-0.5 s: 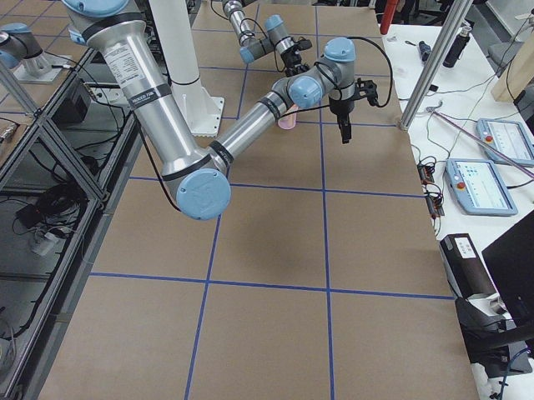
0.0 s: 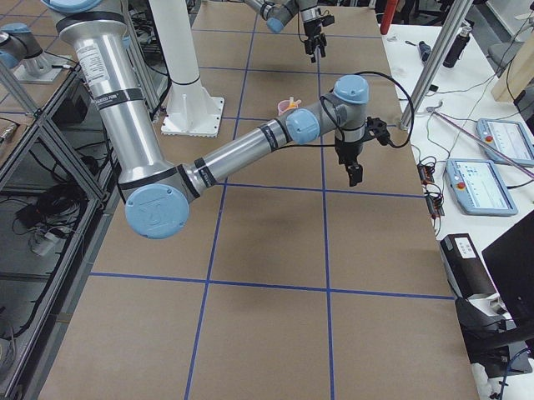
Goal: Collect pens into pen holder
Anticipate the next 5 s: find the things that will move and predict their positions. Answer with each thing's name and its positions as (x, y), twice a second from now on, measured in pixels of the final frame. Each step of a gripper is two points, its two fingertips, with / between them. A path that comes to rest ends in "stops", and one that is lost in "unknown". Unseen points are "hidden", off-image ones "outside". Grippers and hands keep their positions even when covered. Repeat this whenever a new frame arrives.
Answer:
robot's left gripper: (323, 58)/(314, 63) (329, 25)/(319, 31) outside/(319, 2) outside outside outside stops
robot's right gripper: (342, 163)/(352, 183) (329, 209)/(342, 232) (302, 246)/(312, 273) (291, 260)/(298, 289) (290, 265)/(296, 295) (292, 262)/(299, 291) (292, 262)/(299, 291) (284, 271)/(289, 301) stops

